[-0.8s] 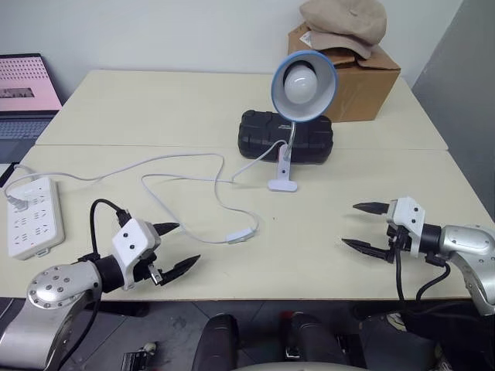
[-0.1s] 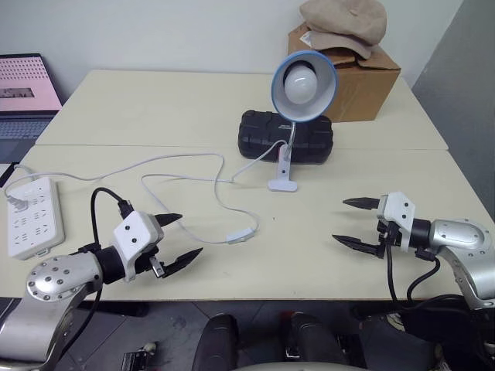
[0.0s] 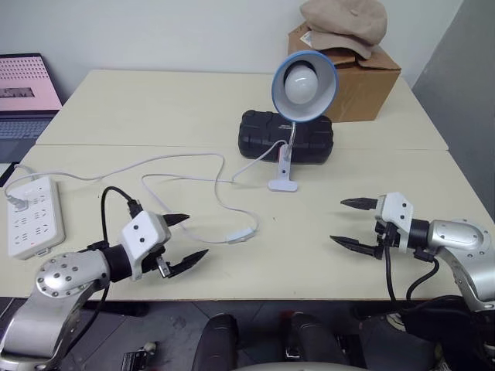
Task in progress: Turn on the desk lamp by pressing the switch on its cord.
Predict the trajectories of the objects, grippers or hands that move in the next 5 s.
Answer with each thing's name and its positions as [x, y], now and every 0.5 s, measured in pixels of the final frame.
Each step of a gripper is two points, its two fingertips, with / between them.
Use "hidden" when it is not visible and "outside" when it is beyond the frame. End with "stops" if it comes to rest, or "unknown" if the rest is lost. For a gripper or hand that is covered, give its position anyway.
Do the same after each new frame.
white inline cord switch: [240, 236] [240, 236] [240, 236] [239, 235] [244, 226] [244, 230] [243, 229] [243, 229] [243, 228] [241, 224] [237, 219]
left gripper: [190, 216]/[209, 249] [218, 214]/[231, 246] [233, 224]/[240, 247] [234, 233]/[237, 242] [238, 223]/[241, 232] [237, 228]/[241, 237] [236, 228]/[241, 237] [236, 228]/[241, 237] [237, 226]/[241, 235] [223, 224]/[230, 239] [198, 223]/[212, 248]
right gripper: [340, 202]/[329, 236] [337, 216]/[326, 251] [335, 219]/[323, 254] [329, 209]/[319, 246] [265, 198]/[260, 238] [251, 206]/[251, 243] [247, 214]/[248, 240] [246, 221]/[247, 235] [245, 209]/[246, 234] [257, 197]/[256, 232] [280, 192]/[273, 227]

